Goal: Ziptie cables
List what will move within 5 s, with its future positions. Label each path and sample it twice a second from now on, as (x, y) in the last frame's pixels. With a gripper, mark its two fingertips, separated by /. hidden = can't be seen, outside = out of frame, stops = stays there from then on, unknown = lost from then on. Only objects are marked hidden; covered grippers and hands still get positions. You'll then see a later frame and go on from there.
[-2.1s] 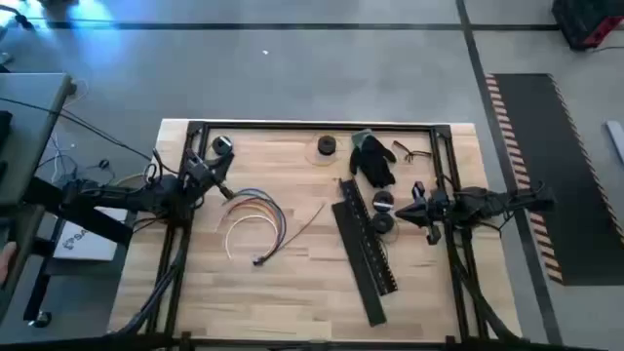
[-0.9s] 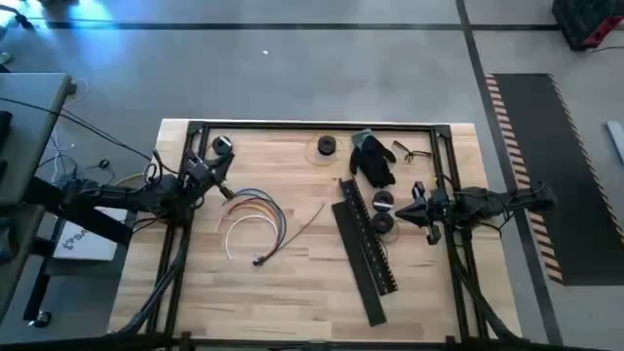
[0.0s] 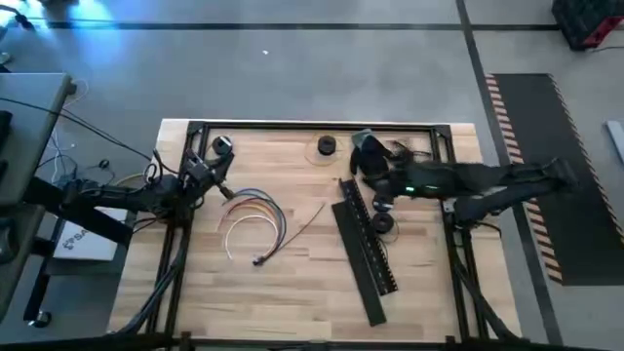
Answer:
black slotted cable duct: (369, 236) (369, 236) (369, 236) (363, 228) (354, 215) (335, 193) (318, 180) (310, 175) stops
black spool with red wire: (382, 223) (382, 223) (382, 223) (390, 219) (404, 212) stops
black spool with white label: (383, 202) (383, 202) (383, 202) (383, 202) (383, 202) (383, 202) (391, 191) (395, 185) stops
right gripper: (363, 176)/(362, 180) (336, 173)/(350, 171) (342, 193)/(359, 188) (336, 191)/(349, 186) (323, 184)/(334, 177) (305, 177)/(313, 168) (290, 180)/(292, 169) (283, 181)/(284, 168) (285, 181)/(288, 166) (316, 207)/(326, 195) (332, 251)/(352, 243)

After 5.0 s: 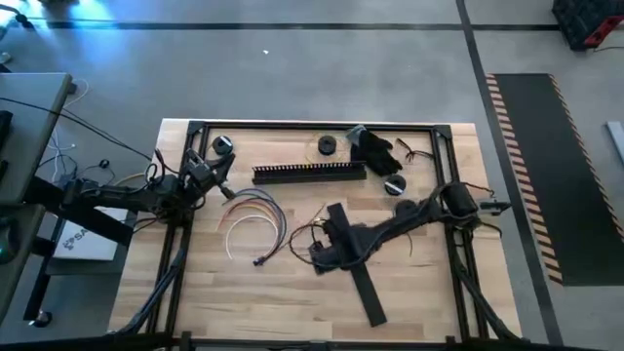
flat black duct cover: (357, 263) (357, 263) (359, 262) (315, 273) (297, 277) (297, 277) (297, 277) (303, 253) (314, 212) (324, 172) (330, 158)
black zip tie: (296, 234) (296, 234) (296, 234) (300, 251) (301, 257) stops
right gripper: (332, 251)/(352, 243) (341, 256)/(363, 249) (344, 253)/(362, 247) (328, 222)/(337, 218) (313, 220)/(320, 216) (298, 237)/(310, 231) (284, 254)/(300, 246) (283, 242)/(297, 232) (292, 210)/(301, 197) (302, 178)/(304, 163) (308, 167)/(308, 151)

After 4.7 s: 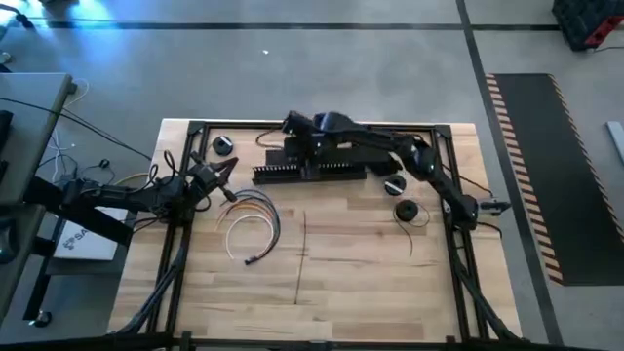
flat black duct cover: (328, 156) (331, 159) (335, 162) (339, 166) (340, 173) (340, 179) stops
multicolored cable bundle: (252, 221) (252, 221) (252, 221) (252, 221) (252, 221) (252, 221) (252, 221) (252, 221) (252, 221) (251, 221) (265, 209)
right gripper: (305, 165)/(305, 149) (310, 168)/(310, 152) (314, 171)/(314, 155) (319, 175)/(319, 158) (319, 171)/(319, 156) (314, 174)/(314, 160) (284, 210)/(288, 199) (260, 249)/(269, 242) (261, 249)/(271, 245) (256, 245)/(262, 246) (241, 207)/(243, 210)

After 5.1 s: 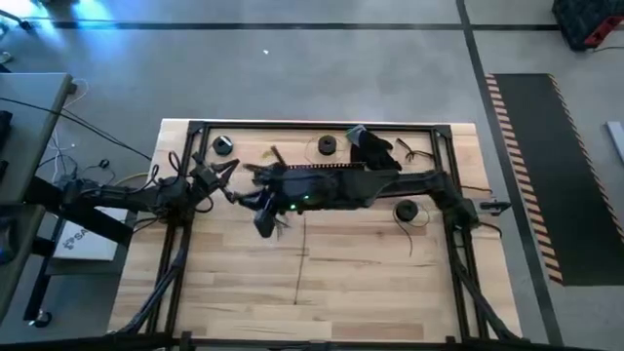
multicolored cable bundle: (268, 206) (258, 220) (260, 236) (277, 245) (285, 242) (286, 241) stops
left gripper: (240, 162)/(238, 159) (240, 162)/(238, 159) (240, 162)/(238, 159) (240, 163)/(238, 160) (240, 163)/(238, 160) (240, 163)/(238, 160) (240, 163)/(238, 160) (242, 166)/(240, 163) (246, 173)/(245, 170) (258, 192)/(258, 189) (275, 220)/(278, 217)
right gripper: (238, 198)/(239, 202) (225, 208)/(226, 212) (233, 227)/(234, 231) (274, 245)/(276, 247) (303, 239)/(306, 242) (310, 238)/(313, 241) (317, 238)/(320, 240) (317, 234)/(322, 235) (308, 227)/(316, 222) (315, 226)/(323, 215) (332, 228)/(338, 213)

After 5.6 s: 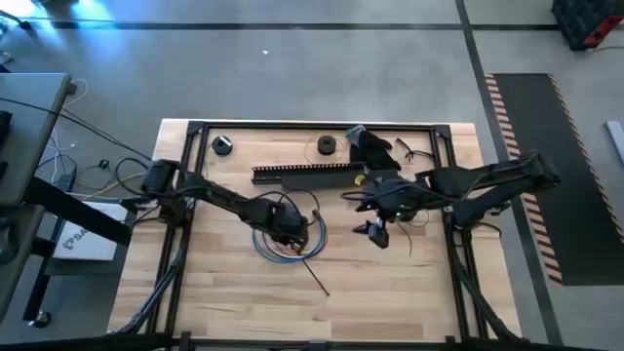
left gripper: (295, 253)/(301, 250) (296, 248)/(301, 245) (297, 242)/(301, 240) (297, 237)/(301, 236) (283, 235)/(284, 232) (271, 247)/(271, 244) (268, 256)/(268, 253) (268, 256)/(268, 253) (268, 261)/(268, 258) (269, 284)/(269, 281) (272, 301)/(272, 298)
right gripper: (353, 230)/(357, 210) (354, 230)/(358, 210) (354, 230)/(359, 210) (355, 230)/(360, 210) (331, 264)/(334, 247) (311, 288)/(313, 272) (298, 300)/(303, 287) (301, 298)/(305, 295) stops

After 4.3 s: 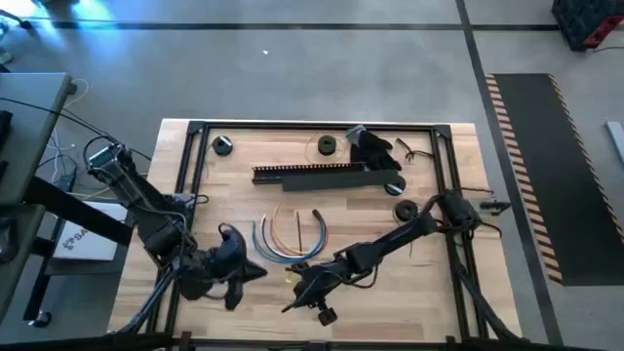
left gripper: (267, 274)/(267, 271) (272, 298)/(272, 295) (273, 304)/(273, 301) (275, 302)/(275, 299) (274, 302)/(273, 299) (268, 307)/(267, 304) (272, 311)/(272, 308) (274, 309)/(274, 305) (273, 312)/(271, 304) (269, 318)/(268, 309) (277, 313)/(275, 303)
right gripper: (300, 299)/(305, 297) (301, 298)/(306, 296) (300, 294)/(306, 293) (300, 294)/(305, 293) (297, 292)/(302, 291) (293, 285)/(296, 285) (302, 296)/(313, 289) (288, 295)/(299, 294) (290, 296)/(296, 296) (294, 305)/(300, 305) (308, 301)/(315, 299)

